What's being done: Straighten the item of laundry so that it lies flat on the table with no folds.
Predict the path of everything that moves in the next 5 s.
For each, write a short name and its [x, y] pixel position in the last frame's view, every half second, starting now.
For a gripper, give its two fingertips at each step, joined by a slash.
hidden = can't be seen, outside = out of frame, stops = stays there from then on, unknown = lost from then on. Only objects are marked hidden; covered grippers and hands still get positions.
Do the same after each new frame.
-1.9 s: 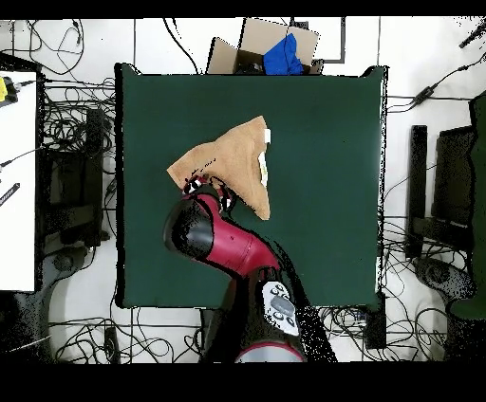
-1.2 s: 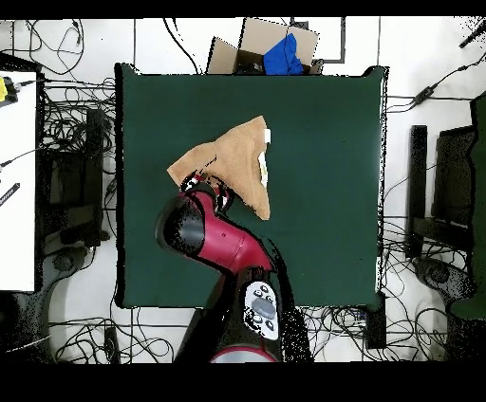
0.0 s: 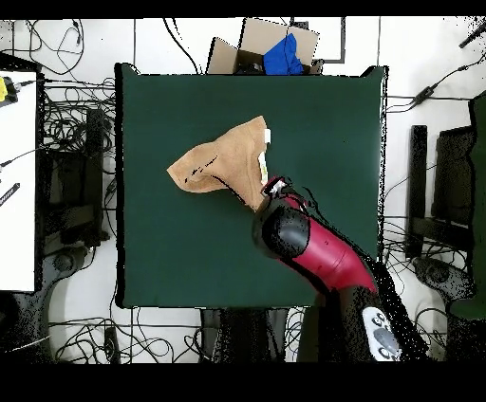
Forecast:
gripper: [283, 180]/[295, 190] [277, 176]/[289, 186] [265, 174]/[277, 183] [265, 175]/[278, 184] [266, 174]/[278, 182] [265, 174]/[278, 183] [265, 175]/[277, 184] [258, 179]/[270, 187] [256, 182]/[268, 190] [258, 177]/[270, 184] [254, 173]/[267, 180]

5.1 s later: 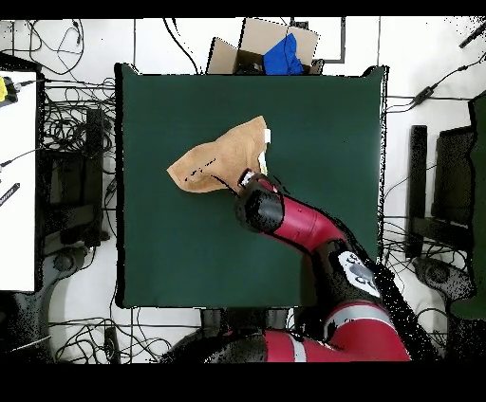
gripper: [253, 173]/[266, 180] [254, 170]/[267, 177] [258, 171]/[272, 177] [259, 175]/[272, 180] [261, 179]/[274, 185] [259, 181]/[271, 186] [253, 181]/[266, 186] [246, 185]/[258, 190] [244, 188]/[256, 192] [241, 188]/[254, 192] [238, 185]/[251, 189]

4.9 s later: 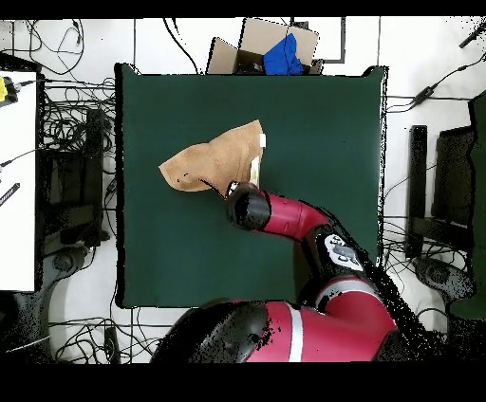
gripper: [238, 187]/[252, 191] [238, 183]/[251, 187] [239, 182]/[253, 186] [246, 188]/[259, 192] [250, 190]/[263, 193] [250, 189]/[263, 193] [250, 189]/[263, 193] [256, 190]/[256, 190] stops

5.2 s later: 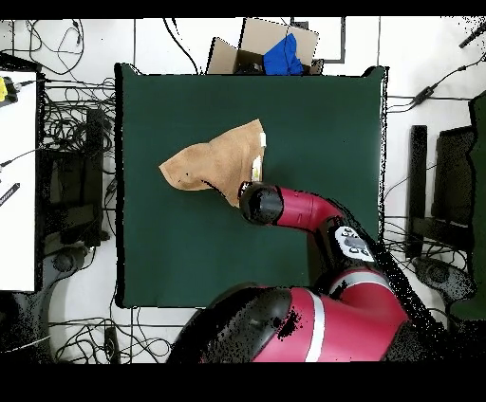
gripper: [257, 190]/[257, 190] [257, 190]/[257, 190] [259, 190]/[259, 190] [259, 190]/[259, 190] [260, 190]/[260, 190] [260, 191]/[260, 191] [260, 191]/[260, 191] [260, 191]/[260, 191] [264, 191]/[264, 191] [269, 192]/[269, 192] [272, 193]/[272, 193]

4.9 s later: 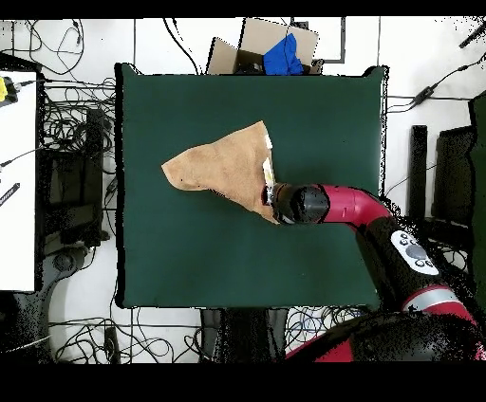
tan towel: [232, 169] [249, 173] [276, 179] [286, 181] stops
gripper: [272, 193]/[272, 193] [293, 195]/[293, 195] [331, 200]/[331, 200] [333, 203]/[347, 205] [331, 205]/[345, 206] [327, 205]/[341, 206] [315, 207]/[329, 208] [302, 210]/[316, 210] [301, 207]/[315, 207] [296, 203]/[310, 203] [293, 192]/[307, 192]

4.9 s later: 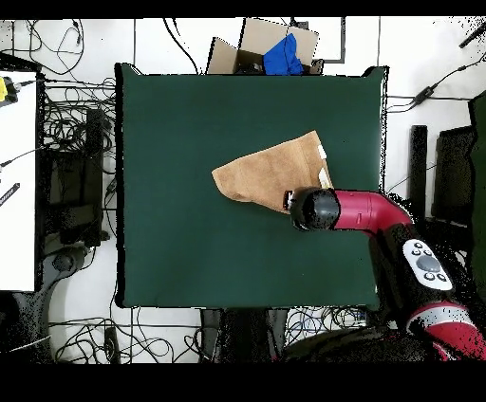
gripper: [292, 197]/[306, 197] [299, 182]/[313, 182] [309, 164]/[323, 165] [312, 156]/[326, 158] [308, 145]/[322, 147] [314, 139]/[317, 140] [315, 138]/[315, 138] [315, 138]/[315, 138] [315, 140]/[315, 140] [307, 139]/[307, 139] [302, 143]/[302, 143]

